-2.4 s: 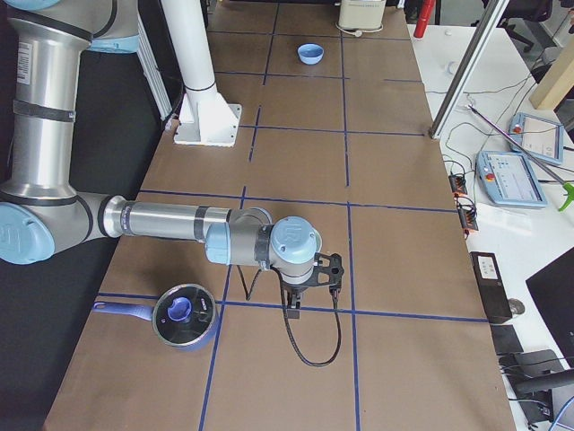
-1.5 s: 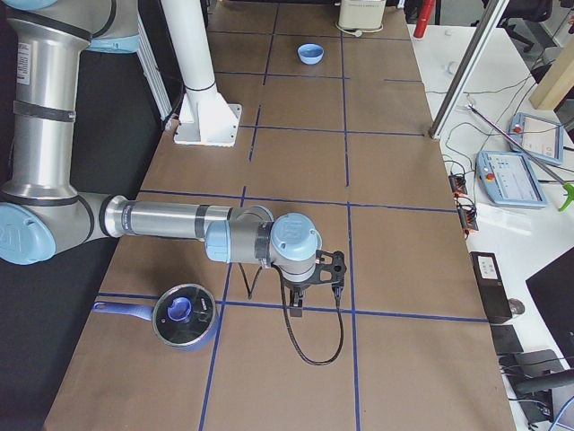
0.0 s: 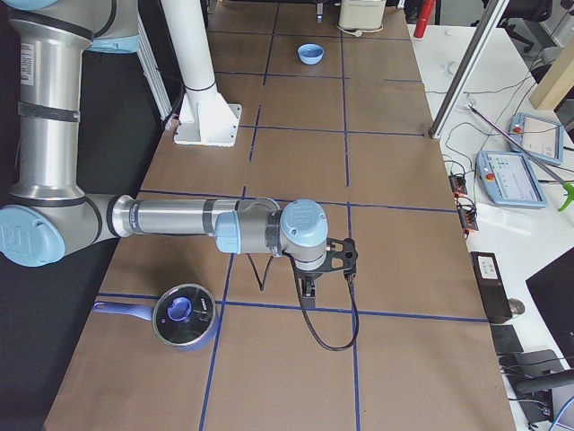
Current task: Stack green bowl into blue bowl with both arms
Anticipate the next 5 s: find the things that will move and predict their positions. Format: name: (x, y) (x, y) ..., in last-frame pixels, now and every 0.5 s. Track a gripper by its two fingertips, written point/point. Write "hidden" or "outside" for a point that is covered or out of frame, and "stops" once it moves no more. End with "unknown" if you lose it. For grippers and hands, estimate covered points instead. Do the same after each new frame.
blue bowl: (310, 54) (310, 54) (309, 54) (309, 55) (314, 73) (320, 93) (315, 110) (311, 122) stops
robot's left gripper: (317, 22)/(317, 28) (311, 41)/(313, 47) (307, 49)/(308, 54) (306, 54)/(306, 54) (316, 58)/(316, 58) (315, 89)/(315, 89) (307, 114)/(307, 114) (307, 112)/(309, 116) (317, 81)/(324, 87) (316, 60)/(321, 66) (315, 49)/(317, 55)
robot's right gripper: (311, 266)/(311, 299) (312, 264)/(311, 297) (312, 262)/(311, 296) (312, 260)/(312, 293) (312, 257)/(312, 290) (313, 256)/(313, 289) (313, 256)/(312, 289) (312, 255)/(313, 288) (311, 250)/(310, 281) (308, 247)/(305, 275) (302, 247)/(299, 272)

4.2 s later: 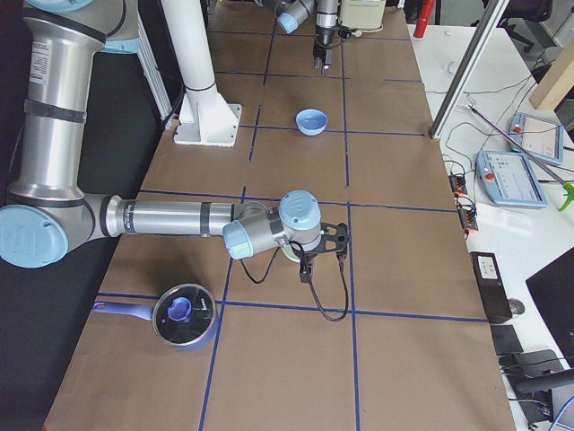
green bowl: (301, 243) (301, 243) (301, 243) (309, 224) (324, 185) (339, 145) (333, 126) (318, 116) (313, 115) stops
robot's left gripper: (316, 71)/(322, 77) (316, 54)/(319, 59) (316, 48)/(319, 55) (316, 47)/(319, 54) (316, 47)/(319, 54) (318, 47)/(321, 56) (321, 45)/(324, 54) (328, 29)/(328, 39) (330, 24)/(330, 34) (330, 25)/(330, 35) (333, 19)/(331, 29)
robot's right gripper: (311, 247)/(309, 276) (306, 246)/(303, 273) (301, 248)/(297, 273) (300, 256)/(299, 263) (315, 233)/(315, 234) (338, 169)/(338, 170) (332, 129)/(332, 129) (315, 120)/(315, 120) (308, 119)/(308, 120) (313, 113)/(312, 128) (330, 123)/(329, 141)

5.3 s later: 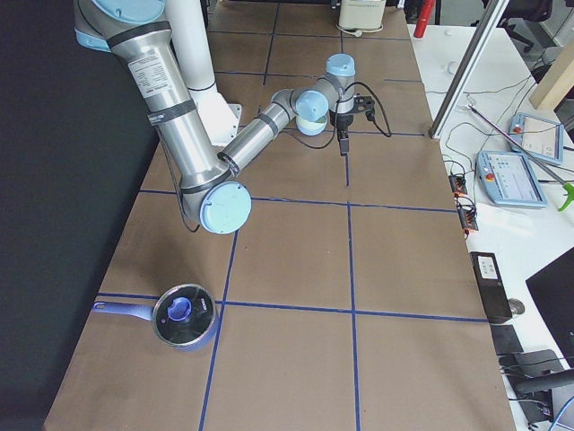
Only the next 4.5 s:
robot's left gripper: (333, 8)/(331, 17) outside/(328, 2) outside/(325, 5) outside/(323, 5) outside/(323, 6) outside/(322, 6) outside/(321, 6) stops
robot's right gripper: (340, 138)/(343, 156) (347, 178)/(354, 201) (327, 246)/(336, 276) (308, 270)/(313, 302) (304, 279)/(307, 311) (307, 279)/(308, 312) stops

